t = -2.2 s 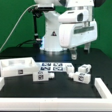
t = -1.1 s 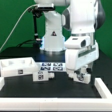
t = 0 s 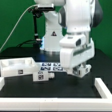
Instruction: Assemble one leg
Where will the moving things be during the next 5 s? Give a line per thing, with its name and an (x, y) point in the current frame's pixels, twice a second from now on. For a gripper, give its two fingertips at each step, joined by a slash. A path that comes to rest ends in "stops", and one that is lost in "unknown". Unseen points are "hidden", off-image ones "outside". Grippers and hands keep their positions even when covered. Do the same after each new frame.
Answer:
white table leg with tags: (76, 72) (68, 61) (62, 62) (56, 64) (50, 67) (50, 68) stops
gripper: (78, 73)/(81, 71) (69, 64)/(74, 62) (60, 64)/(65, 62) (57, 65)/(62, 64) (48, 71)/(54, 70) (47, 71)/(57, 69) (43, 59)/(57, 56) (33, 56)/(47, 52) (28, 55)/(42, 51) (11, 52)/(26, 49) (7, 55)/(22, 51)

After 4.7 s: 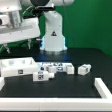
white square tabletop: (19, 67) (19, 67) (19, 67) (19, 67) (19, 67) (25, 63) (42, 60) (53, 65) (60, 69) (68, 75) (74, 80)
gripper: (11, 52)/(26, 49) (1, 59)/(16, 55) outside/(14, 57) outside/(9, 65) outside/(5, 66) (4, 64)/(5, 64) (19, 56)/(21, 56) (34, 65)/(35, 65) (35, 66)/(36, 66) (46, 74)/(47, 74) (46, 75)/(47, 75)

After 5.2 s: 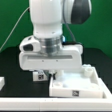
white square tabletop: (75, 82) (84, 84) (81, 87) (75, 90) (76, 90) (78, 90) stops
gripper: (51, 79)/(53, 79) (58, 86)/(60, 86) (54, 86)/(56, 85) (53, 87)/(55, 87) (53, 88)/(54, 88) (46, 80)/(62, 81) (50, 69)/(68, 70) (63, 68)/(80, 69) (62, 68)/(79, 69) (57, 64)/(73, 65) (55, 65)/(71, 65)

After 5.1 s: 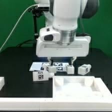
white table leg with tags: (50, 68) (50, 68) (50, 68) (50, 68) (50, 68) (50, 68) (52, 67) (60, 62) (67, 57) (83, 53) (86, 57)
gripper: (52, 65)/(67, 64) (44, 62)/(59, 59) (46, 65)/(60, 64) (45, 64)/(58, 63) (45, 66)/(59, 65) (45, 68)/(58, 67) (49, 67)/(55, 67) (62, 53)/(69, 53) (63, 55)/(70, 55) (79, 51)/(87, 51) (82, 55)/(90, 55)

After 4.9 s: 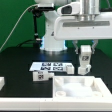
white table leg with tags: (85, 56) (88, 61) (91, 63) (96, 69) (99, 75) (99, 80) (99, 83) (99, 83) (100, 83) stops
gripper: (80, 53)/(89, 53) (84, 56)/(93, 56) (87, 59)/(96, 59) (94, 67)/(103, 66) (93, 71)/(102, 71) (94, 75)/(103, 75) (94, 79)/(102, 78) (94, 79)/(102, 79) (88, 79)/(108, 79) (95, 74)/outside (88, 76)/(108, 75)

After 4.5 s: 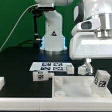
white table leg with tags: (100, 83) (100, 83) (100, 83) (98, 83) (98, 83) (98, 83) (98, 83) (98, 83) (99, 83) (99, 83) (97, 83)
gripper: (95, 74)/outside (88, 76)/(108, 75) (91, 76)/(105, 76) (94, 76)/(103, 77) (95, 76)/(104, 78) (100, 76)/(106, 79) (95, 74)/(110, 79) (90, 74)/outside (92, 78)/(110, 77) (95, 77)/(105, 77) (93, 77)/(102, 78)

